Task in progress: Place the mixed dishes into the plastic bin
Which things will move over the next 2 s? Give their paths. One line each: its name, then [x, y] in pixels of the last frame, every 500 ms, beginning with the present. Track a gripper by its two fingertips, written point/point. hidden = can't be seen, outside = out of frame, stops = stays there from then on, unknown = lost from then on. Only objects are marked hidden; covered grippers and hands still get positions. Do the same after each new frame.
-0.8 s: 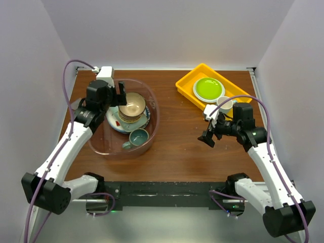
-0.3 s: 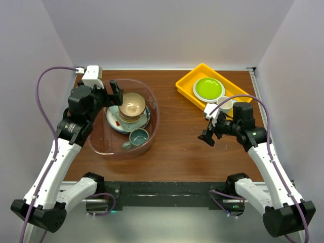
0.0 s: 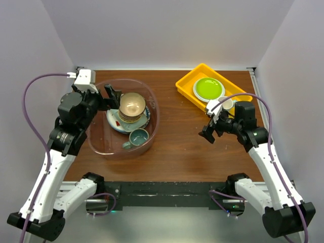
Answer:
robot's left gripper: [100, 89]/[120, 91] [97, 97]/[117, 99] [95, 101]/[116, 104] stops
robot's right gripper: [199, 133]/[208, 116] [204, 110]/[220, 99] [212, 94]/[232, 87] [213, 91]/[234, 86] [214, 91]/[234, 86]

